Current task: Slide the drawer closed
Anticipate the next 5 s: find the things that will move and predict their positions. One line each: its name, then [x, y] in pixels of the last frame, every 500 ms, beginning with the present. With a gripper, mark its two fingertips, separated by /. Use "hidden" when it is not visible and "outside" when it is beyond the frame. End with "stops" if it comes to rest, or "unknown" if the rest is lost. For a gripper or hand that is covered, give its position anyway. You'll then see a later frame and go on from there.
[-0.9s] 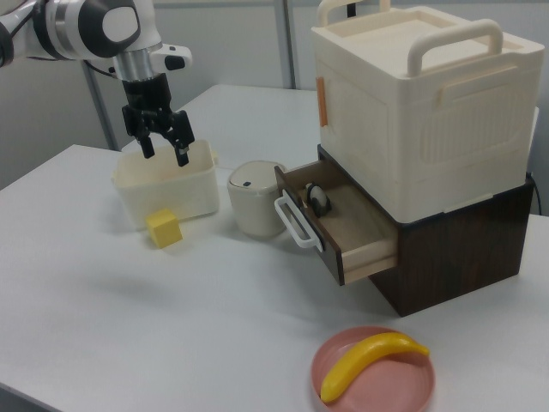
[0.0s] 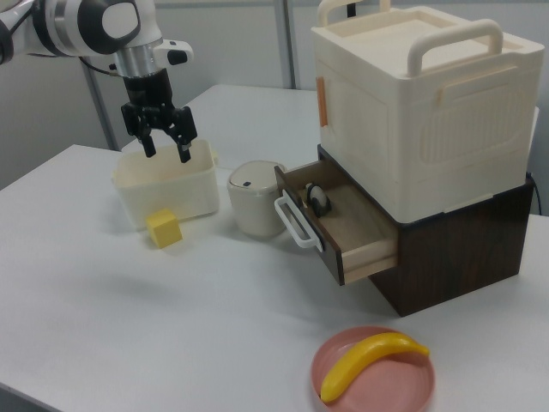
wooden drawer with white handle: [335, 220] [335, 220] [335, 220] [335, 220] [340, 218] [354, 212] [369, 207] [377, 204] stops
gripper: [186, 161]/[154, 157] [176, 165]/[166, 164] [180, 169]/[179, 169] [220, 212]/[220, 212] [267, 232]/[266, 232] [310, 225]/[310, 225] [342, 226]/[342, 226] [330, 220]/[330, 220] [255, 193]/[255, 193] [184, 170]/[182, 170] [179, 160]/[156, 156]

